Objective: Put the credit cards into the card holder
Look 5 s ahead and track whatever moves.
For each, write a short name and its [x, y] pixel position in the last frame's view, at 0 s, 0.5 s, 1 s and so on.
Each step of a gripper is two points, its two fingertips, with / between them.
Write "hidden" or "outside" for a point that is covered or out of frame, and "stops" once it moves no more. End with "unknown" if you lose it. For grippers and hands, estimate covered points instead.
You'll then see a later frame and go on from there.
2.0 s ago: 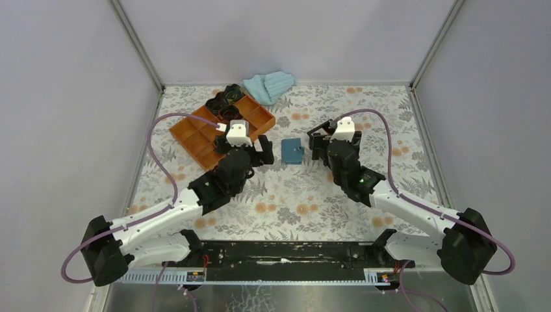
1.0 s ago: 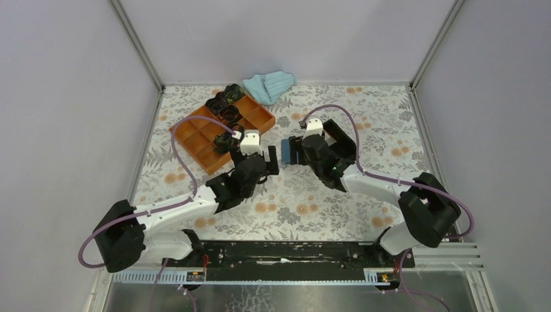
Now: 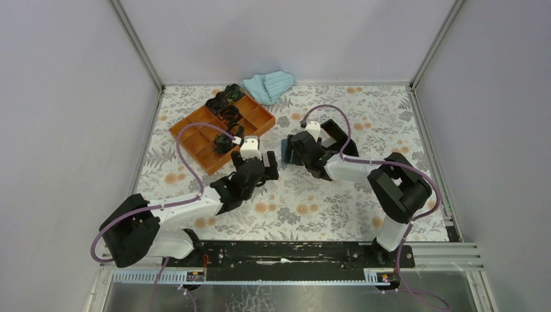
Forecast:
blue card holder: [292, 151] [292, 151] [291, 152] [287, 150] [287, 159] [288, 168] stops
orange compartment tray: [222, 130] [222, 130] [222, 130] [222, 130] [222, 130] [222, 130] [222, 130] [222, 130] [223, 130] [230, 126] [239, 118]
light blue cloth: [269, 87] [269, 87] [269, 87] [269, 87] [269, 87] [269, 87] [269, 87] [269, 87] [269, 87] [273, 86] [284, 85]
robot's left gripper: [252, 161]/[275, 161] [253, 160]/[276, 160] [252, 162]/[274, 162] [250, 163]/[273, 163] [229, 162]/[250, 152] [191, 171]/[201, 152] [181, 167]/[190, 150] [181, 160]/[191, 146] [186, 149]/[191, 145] [187, 140]/[187, 139] [192, 128]/[193, 127]
robot's right gripper: [287, 153]/[305, 155] [287, 156]/[304, 158] [288, 155]/[301, 157] [295, 156]/[295, 156] [298, 163]/[298, 163] [298, 176]/[298, 176] stops

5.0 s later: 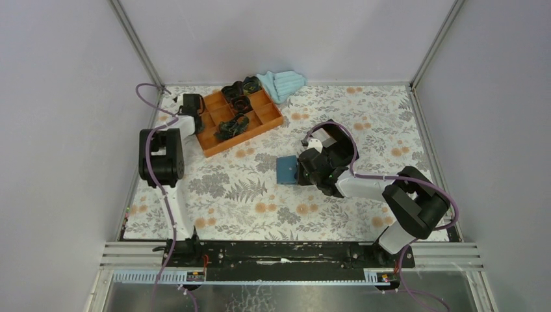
orange compartment tray: [238, 119] [260, 109] [274, 105] [284, 103] stops
light blue cloth: [282, 85] [313, 85] [329, 86] [341, 87] stops
robot's left gripper: [191, 129]/[191, 129] [214, 111]/[215, 111] [233, 102]/[233, 102] [239, 96]/[242, 96] [230, 96]/[246, 95] [238, 107]/[256, 104] [264, 142]/[281, 139] [270, 148]/[287, 145] [269, 151]/[285, 148] [269, 152]/[284, 150] [272, 155]/[286, 153]
robot's right gripper: [296, 176]/[296, 176] [295, 175]/[295, 175] [292, 173]/[292, 173] [292, 173]/[292, 173] [291, 172]/[291, 172] [292, 165]/[292, 165] [292, 169]/[292, 169] stops

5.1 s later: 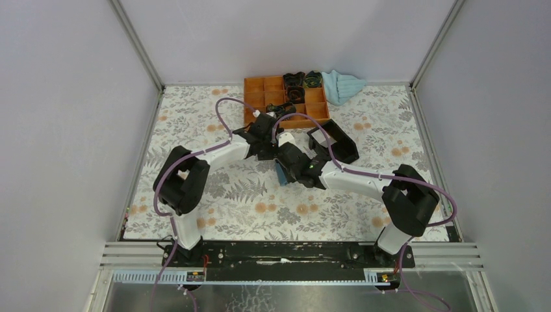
blue card holder: [285, 172] [283, 173] [283, 176] [280, 178] [277, 179] [276, 181] [275, 182] [274, 183] [275, 181] [282, 176] [289, 173]
robot's left gripper: [273, 156]/[287, 154] [281, 155]/[283, 155] [282, 157]/[282, 157] [279, 161]/[279, 161] [277, 162]/[277, 162] [277, 163]/[277, 163] [277, 163]/[277, 163] [276, 165]/[276, 165] [274, 163]/[274, 163] [277, 158]/[277, 158] [280, 152]/[280, 152]
robot's right gripper: [290, 171]/[290, 171] [289, 172]/[289, 172] [286, 173]/[292, 171] [287, 171]/[295, 168] [285, 184]/[290, 183] [280, 187]/[286, 186] [280, 189]/[286, 189] [281, 188]/[284, 188] [287, 183]/[287, 183] [294, 164]/[298, 163] [312, 130]/[328, 129]

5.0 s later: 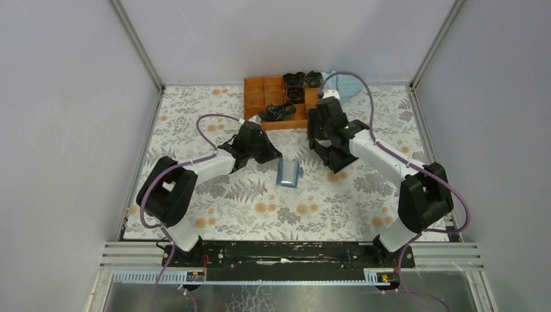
robot's left gripper: [280, 152]/[280, 152] [281, 149]/[281, 149] [281, 149]/[281, 149] [281, 149]/[281, 149] [281, 149]/[281, 149] [282, 148]/[282, 148] [282, 148]/[282, 148] [282, 148]/[282, 148] [280, 148]/[283, 146] [278, 139]/[287, 133] [277, 135]/[287, 129]
robot's right gripper: [310, 132]/[325, 131] [324, 133]/[337, 131] [320, 132]/[330, 131] [324, 130]/[326, 130] [325, 129]/[326, 129] [325, 129]/[326, 129] [324, 129]/[326, 129] [324, 129]/[325, 129] [328, 128]/[328, 128] [332, 127]/[332, 127] [340, 120]/[340, 120]

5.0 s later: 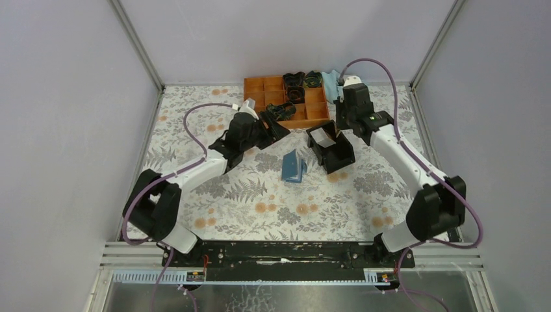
gold credit card: [337, 131] [321, 129] [300, 137] [292, 142] [291, 146] [291, 150] [291, 152] [295, 155] [299, 160] [300, 164] [302, 166]
robot's left gripper: [277, 135]/[287, 129] [286, 147]/[293, 142] [281, 160]/[286, 156] [284, 156]/[287, 152] [287, 153]/[290, 149] [288, 150]/[290, 148] [288, 149]/[288, 149] [287, 149]/[287, 149] [297, 158]/[297, 158] [300, 161]/[300, 161] [301, 163]/[301, 163]
robot's right gripper: [340, 120]/[340, 120] [312, 134]/[312, 134] [305, 137]/[305, 137] [303, 143]/[303, 143] [302, 143]/[302, 143] [302, 149]/[302, 149] [304, 151]/[304, 151] [308, 154]/[315, 154] [313, 153]/[320, 151] [308, 164]/[314, 161] [307, 164]/[309, 163]

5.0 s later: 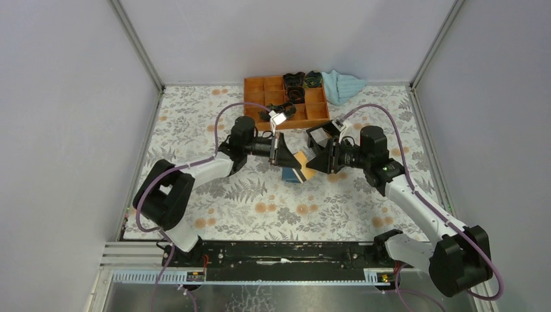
robot's left gripper: [301, 163]/[301, 163] [303, 161]/[303, 161] [297, 153]/[297, 152] [280, 152]/[285, 150] [269, 159]/[274, 157] [272, 167]/[277, 165] stops

